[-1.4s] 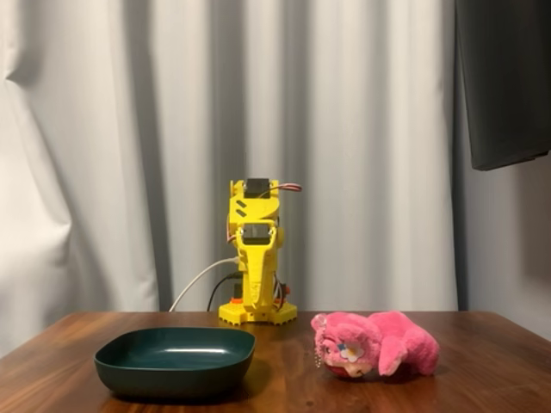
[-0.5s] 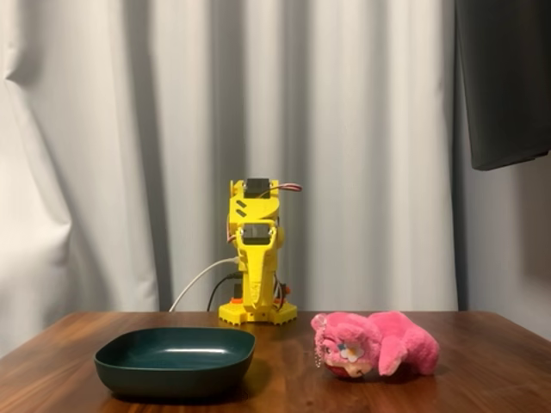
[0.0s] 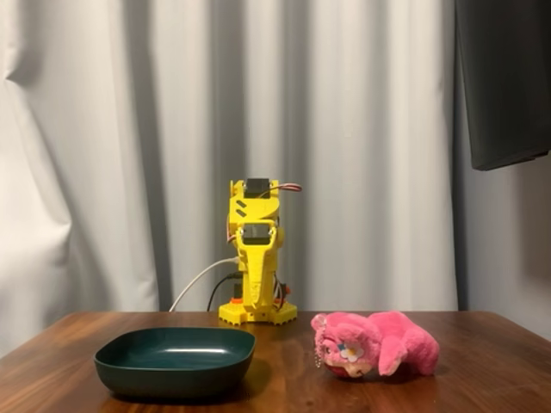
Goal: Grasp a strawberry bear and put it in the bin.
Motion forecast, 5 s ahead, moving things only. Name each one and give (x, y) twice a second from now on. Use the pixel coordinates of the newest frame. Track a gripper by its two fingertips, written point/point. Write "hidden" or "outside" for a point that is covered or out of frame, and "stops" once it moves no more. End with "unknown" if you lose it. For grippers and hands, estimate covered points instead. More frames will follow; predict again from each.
pink plush bear: (376, 344) (376, 344) (376, 344) (376, 344) (376, 344) (376, 344) (376, 344) (376, 344) (377, 345) (376, 345) (365, 334)
yellow robot gripper: (257, 308)/(257, 306) (257, 308)/(257, 306) (257, 308)/(257, 306) (257, 308)/(257, 306) (254, 307)/(255, 305) (281, 237)/(278, 238) (331, 259)/(307, 276) (381, 280)/(336, 313) (400, 313)/(344, 334) (399, 336)/(346, 342) (379, 330)/(347, 331)

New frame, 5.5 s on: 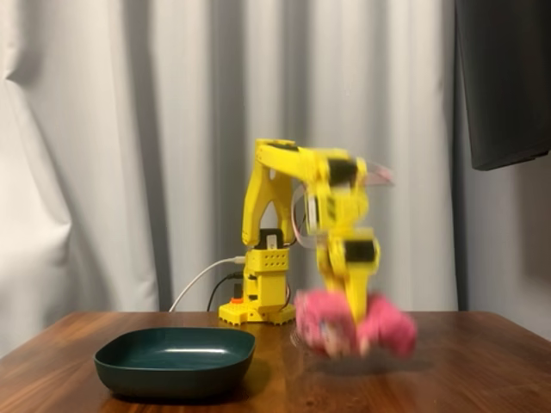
pink plush bear: (355, 324) (243, 291) (160, 274) (177, 302) (190, 306) (197, 273) (182, 287) (183, 343) stops
yellow robot gripper: (358, 323)/(347, 320) (233, 287)/(239, 290) (140, 268)/(158, 275) (160, 300)/(174, 303) (174, 306)/(186, 307) (182, 272)/(194, 275) (160, 292)/(176, 293) (159, 293)/(187, 294) (228, 228)/(232, 229) (259, 269)/(259, 267) (260, 295)/(260, 292)

